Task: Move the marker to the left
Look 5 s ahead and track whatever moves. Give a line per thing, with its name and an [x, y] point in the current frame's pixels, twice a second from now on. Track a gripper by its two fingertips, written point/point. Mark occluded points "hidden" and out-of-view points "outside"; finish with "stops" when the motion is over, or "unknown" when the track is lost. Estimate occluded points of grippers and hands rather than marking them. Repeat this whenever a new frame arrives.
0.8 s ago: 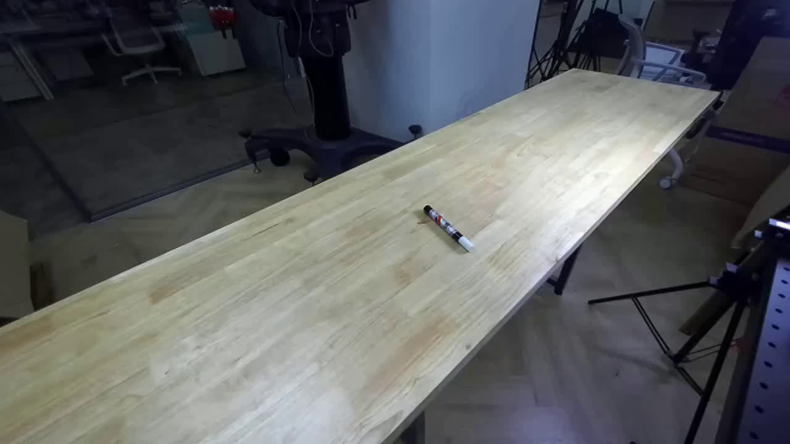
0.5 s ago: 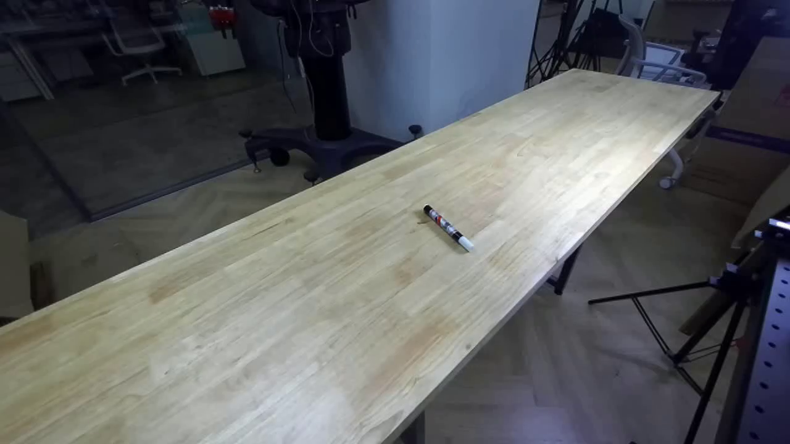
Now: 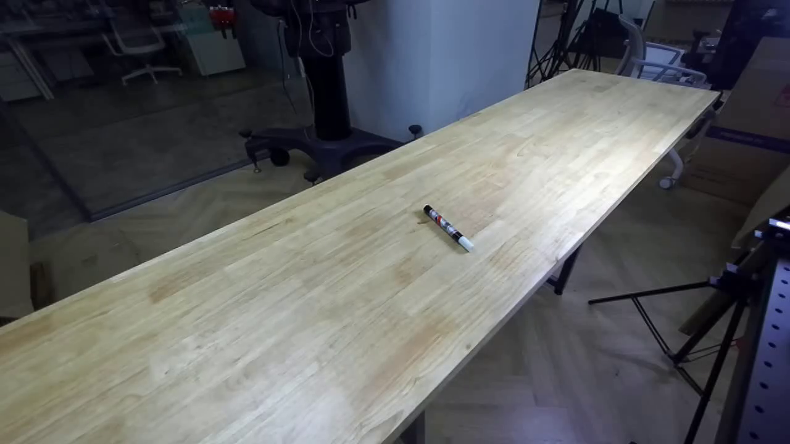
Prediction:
gripper: outside [544, 10]/[474, 6] [503, 82]/[454, 100] [452, 134]/[407, 148] [447, 161]/[406, 176] [460, 184]/[424, 203] [462, 188]/[426, 207] [468, 210]/[435, 231] [464, 225]/[443, 239] [455, 229]/[449, 233] [454, 230]/[448, 234]

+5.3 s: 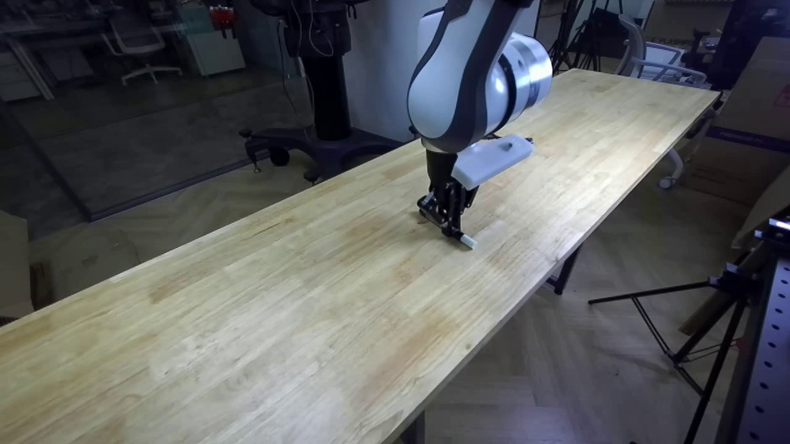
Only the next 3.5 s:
black marker with white cap: [449, 229] [436, 225] [407, 220] [387, 226] [375, 234] stops
gripper: [454, 230]/[448, 234] [444, 226]/[438, 230] [410, 220]/[403, 224] [391, 230]/[384, 234] [380, 236]/[373, 240] [376, 236]/[369, 240] [377, 234]/[370, 238] [383, 226]/[360, 239]

